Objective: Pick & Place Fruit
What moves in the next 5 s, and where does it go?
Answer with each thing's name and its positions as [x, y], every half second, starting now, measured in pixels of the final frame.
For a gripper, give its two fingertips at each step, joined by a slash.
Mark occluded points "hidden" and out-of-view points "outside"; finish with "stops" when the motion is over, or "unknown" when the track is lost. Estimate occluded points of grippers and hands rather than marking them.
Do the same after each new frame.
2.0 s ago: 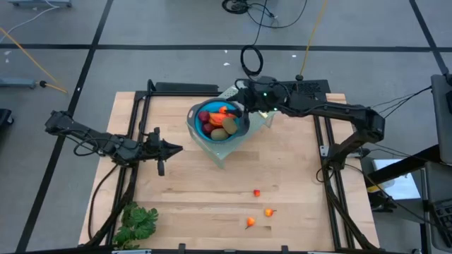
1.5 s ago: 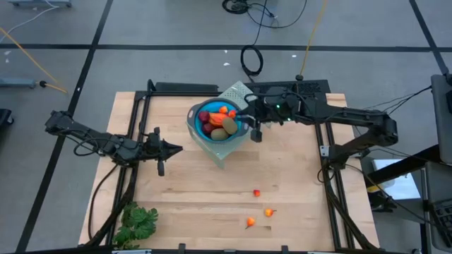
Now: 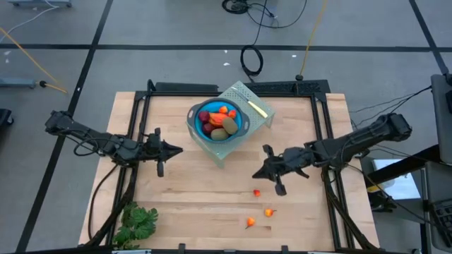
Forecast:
robot's right gripper: [253, 176]/[253, 176] [261, 192]/[261, 192] [265, 194]/[264, 194] [264, 192]/[263, 189] [265, 195]/[260, 185] [263, 197]/[256, 183] [260, 198]/[251, 186] [261, 197]/[252, 187] [261, 195]/[251, 185] [260, 195]/[250, 185] [259, 196]/[251, 189]

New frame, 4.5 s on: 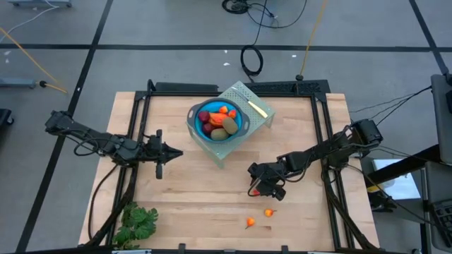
red cherry: [257, 193] [257, 193] [257, 194] [255, 193] [246, 187] [239, 179] [236, 174] [232, 163] [231, 143] [231, 119] [231, 100]
robot's right gripper: [260, 195]/[250, 185] [259, 196]/[251, 189] [258, 196]/[253, 191] [257, 195]/[253, 192] [246, 189]/[243, 185] [238, 181]/[235, 176] [234, 175]/[232, 170] [234, 171]/[232, 165] [227, 141]/[227, 135] [229, 110]/[230, 104] [231, 101]/[233, 96]

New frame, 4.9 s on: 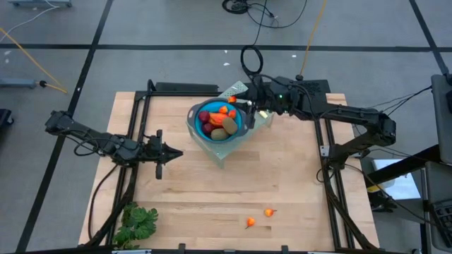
red cherry: [232, 99] [228, 102] [225, 105] [225, 106] [226, 108] [226, 110] [226, 112] stops
robot's right gripper: [231, 102]/[232, 97] [231, 102]/[233, 97] [224, 106]/[225, 101] [222, 111]/[223, 107] [224, 111]/[225, 107] [225, 113]/[227, 108] [226, 113]/[228, 107] [233, 123]/[233, 123] [245, 130]/[245, 130] [261, 144]/[261, 144] [271, 156]/[271, 156]

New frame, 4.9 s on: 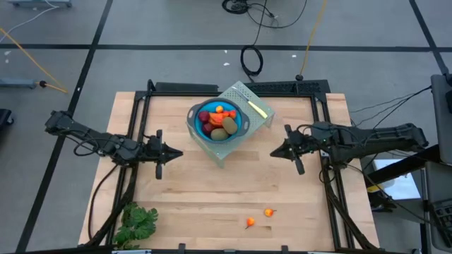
robot's right gripper: [270, 154]/[270, 154] [275, 161]/[275, 161] [277, 175]/[277, 175] [272, 191]/[272, 191] [271, 205]/[271, 205] [269, 213]/[269, 213] [272, 211]/[272, 210] [274, 214]/[271, 206] [272, 219]/[268, 209] [270, 218]/[267, 209] [268, 217]/[266, 208]

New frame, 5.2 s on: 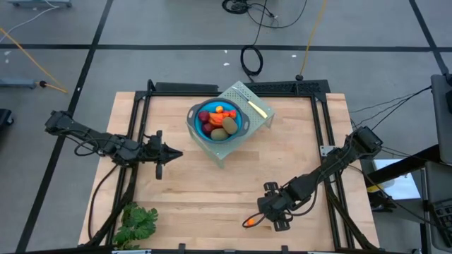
yellow-orange cherry: hidden hidden hidden hidden hidden hidden [261, 197] [255, 194] [246, 183] [244, 180] [242, 171]
robot's right gripper: [268, 218]/[266, 208] [269, 217]/[267, 208] [268, 218]/[266, 208] [268, 215]/[267, 209] [268, 213]/[267, 207] [265, 206]/[263, 200] [261, 201]/[260, 195] [254, 200]/[252, 193] [245, 187]/[243, 180] [242, 183]/[241, 176] [240, 176]/[239, 169]

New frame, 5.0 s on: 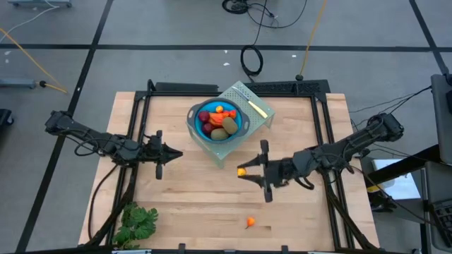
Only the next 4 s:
yellow-orange cherry: [242, 171] [239, 156] [239, 146] [243, 137] [252, 140] [244, 130] [238, 115] [232, 108] [222, 107]
robot's right gripper: [240, 176]/[239, 169] [236, 159]/[236, 151] [236, 150]/[235, 144] [243, 139]/[239, 135] [254, 143]/[248, 140] [248, 135]/[244, 132] [235, 117]/[234, 112] [233, 110]/[234, 104] [221, 111]/[222, 105]

